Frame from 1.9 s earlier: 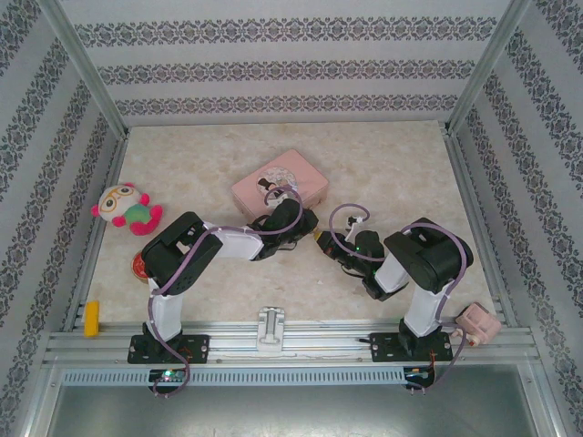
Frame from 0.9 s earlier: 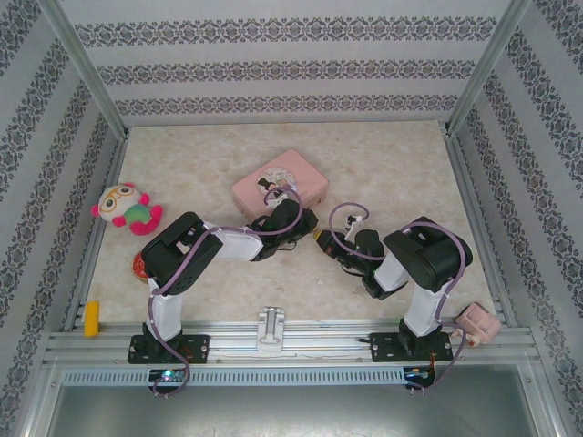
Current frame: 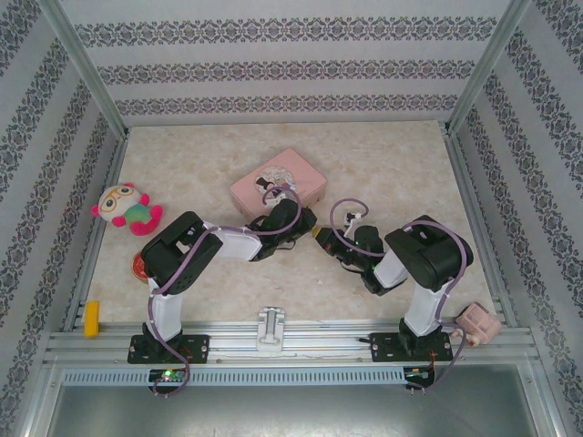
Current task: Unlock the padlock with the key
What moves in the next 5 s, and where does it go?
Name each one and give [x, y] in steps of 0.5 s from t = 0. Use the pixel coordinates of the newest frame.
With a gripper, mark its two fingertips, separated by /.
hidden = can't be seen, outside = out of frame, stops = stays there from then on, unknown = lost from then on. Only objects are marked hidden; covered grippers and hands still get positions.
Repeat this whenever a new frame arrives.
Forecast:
robot's right gripper: [314, 232]/[314, 232] [315, 227]/[315, 227] [314, 224]/[314, 224] [313, 222]/[314, 226] [317, 217]/[319, 223] [320, 218]/[321, 222] [318, 228]/[318, 228] [316, 226]/[316, 226] [321, 236]/[322, 238] [318, 233]/[324, 234] [324, 244]/[333, 241]

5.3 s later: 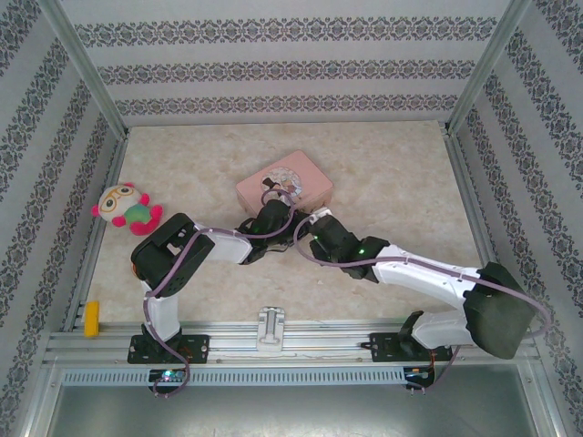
small brass padlock: [311, 227] [311, 227] [310, 226] [309, 225] [308, 224] [307, 223] [306, 222] [306, 220] [307, 219] [309, 215] [308, 209]
small key: [315, 236] hidden hidden hidden hidden hidden [312, 229] [312, 229] [313, 227] [316, 223] [316, 218]
robot's right gripper: [317, 243]/[326, 238] [313, 244]/[322, 238] [310, 239]/[319, 234] [313, 234]/[316, 232] [313, 232]/[313, 232] [313, 232]/[314, 232] [313, 230]/[313, 230] [310, 226]/[310, 227] [312, 225]/[312, 225] [318, 219]/[318, 219] [316, 216]/[316, 216]

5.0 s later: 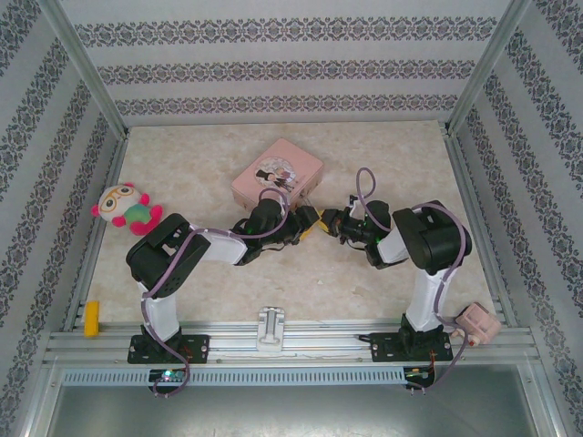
small key: [316, 218] [316, 215] [315, 213] [314, 213] [313, 214] [313, 215] [313, 216] [311, 220] [311, 226] [312, 229] hidden
robot's left gripper: [311, 228]/[320, 217] [301, 220]/[312, 210] [299, 199]/[311, 191] [298, 199]/[310, 192] [302, 208]/[312, 202] [303, 208]/[309, 204] [306, 205]/[308, 204] [308, 204]/[310, 203] [307, 220]/[308, 219] stops
robot's right gripper: [316, 216]/[316, 216] [316, 214]/[316, 214] [315, 213]/[315, 213] [311, 212]/[311, 212] [311, 213]/[311, 213] [310, 213]/[310, 213] [310, 212]/[310, 212] [314, 210]/[316, 213] [324, 240]/[329, 240] [316, 238]/[323, 235] [312, 234]/[319, 230]

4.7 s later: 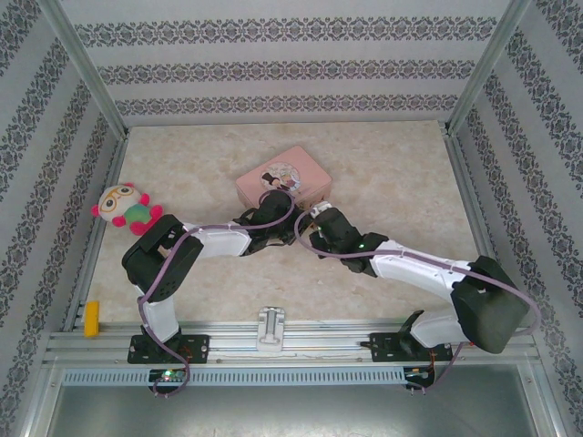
pink box with cartoon lid: [283, 185] [283, 185] [283, 185] [278, 182] [271, 180] stops
small brass padlock: [307, 220] [307, 220] [307, 220] [303, 217] [306, 212] [308, 209] [306, 208] stops
small key: [312, 229] hidden hidden [310, 226] [314, 220] [315, 217] [311, 217] [304, 221] stops
robot's left gripper: [310, 223]/[311, 222] [311, 222]/[312, 221] [310, 221]/[311, 220] [307, 218]/[308, 216] [310, 225]/[316, 215] [295, 216]/[312, 197] [257, 194]/[282, 181] [223, 189]/[255, 181] [229, 181]/[262, 179] [228, 193]/[258, 189] [228, 195]/[258, 192]
robot's right gripper: [316, 236]/[322, 233] [310, 232]/[317, 229] [313, 229]/[314, 229] [309, 226]/[309, 226] [314, 218]/[315, 219] [315, 212]/[315, 213] [316, 219]/[319, 224] [316, 211]/[327, 215] [312, 214]/[326, 215] [298, 216]/[315, 213] [298, 215]/[314, 211]

